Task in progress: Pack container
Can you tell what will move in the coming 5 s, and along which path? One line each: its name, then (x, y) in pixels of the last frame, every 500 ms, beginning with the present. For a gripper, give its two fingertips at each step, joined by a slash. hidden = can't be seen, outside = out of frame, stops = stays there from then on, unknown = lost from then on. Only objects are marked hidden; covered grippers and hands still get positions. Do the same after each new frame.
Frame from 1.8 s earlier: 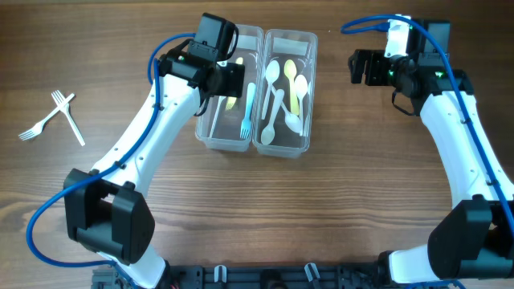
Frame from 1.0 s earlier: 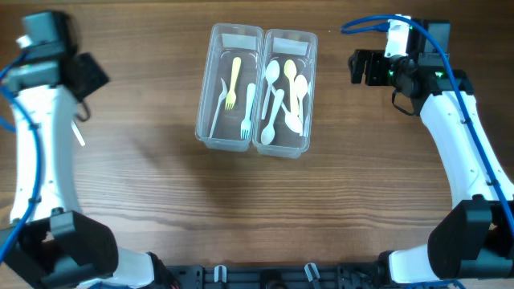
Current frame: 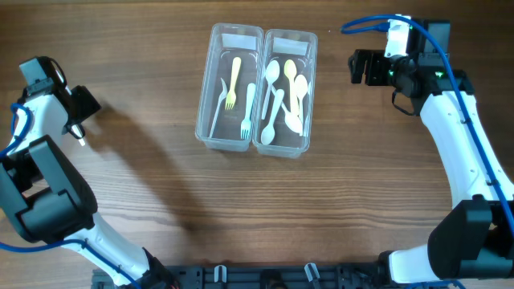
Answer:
white plastic fork: (68, 117) (68, 117) (87, 116) (110, 114) (148, 94) (202, 77) (243, 99) stops
robot's left gripper: (71, 119)/(91, 105) (57, 117)/(79, 102) (66, 121)/(88, 108) (84, 119)/(84, 119) (147, 101)/(147, 101) (221, 54)/(221, 54) (217, 61)/(249, 66) (101, 63)/(137, 36) (75, 119)/(75, 91) (55, 146)/(46, 122) (51, 126)/(48, 105)

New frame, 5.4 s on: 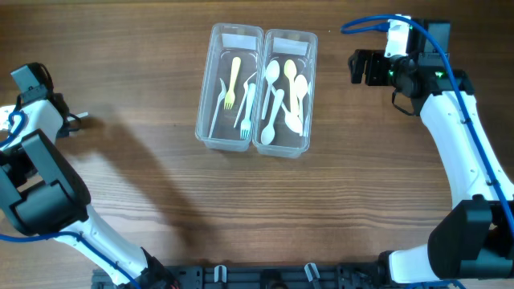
white plastic fork: (52, 124) (53, 124) (53, 124) (50, 116) (149, 61) (179, 77) (210, 93) (234, 106) stops
robot's left gripper: (51, 130)/(48, 112) (50, 133)/(48, 118) (53, 127)/(53, 127) (48, 118)/(48, 118) (146, 57)/(146, 57) (225, 74)/(225, 74) (199, 45)/(239, 53) (101, 47)/(148, 39) (102, 51)/(148, 43) stops
robot's right gripper: (350, 60)/(388, 60) (350, 60)/(388, 60) (350, 60)/(388, 60) (350, 60)/(388, 60) (350, 60)/(388, 60) (350, 60)/(388, 60) (350, 60)/(388, 60) (350, 60)/(388, 60) (350, 60)/(388, 60) (350, 59)/(388, 59) (391, 81)/(457, 57)

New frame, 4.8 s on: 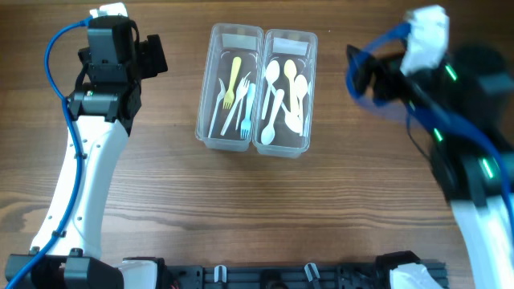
robot's left gripper: (102, 52)/(148, 44) (102, 52)/(148, 44) (102, 52)/(148, 44) (102, 52)/(148, 44) (102, 52)/(148, 44) (102, 52)/(148, 44) (102, 52)/(148, 44) (102, 52)/(148, 44) (99, 51)/(147, 42) outside/(49, 108) (71, 161)/(132, 159)
robot's right gripper: (352, 47)/(404, 33) (488, 240)/outside (460, 210)/outside (396, 154)/(461, 141) (357, 150)/(408, 135) (377, 141)/(425, 139) (370, 147)/(414, 146) stops

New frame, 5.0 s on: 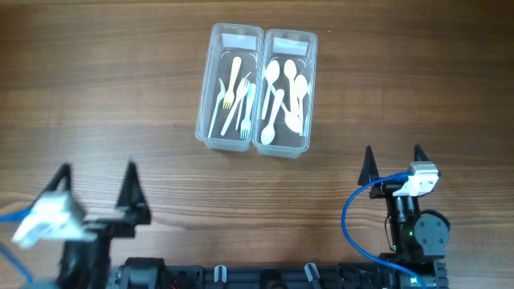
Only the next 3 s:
robot's left gripper: (71, 161)/(132, 159) (131, 153)/(177, 157) (146, 158)/(187, 163) (146, 150)/(188, 156) stops

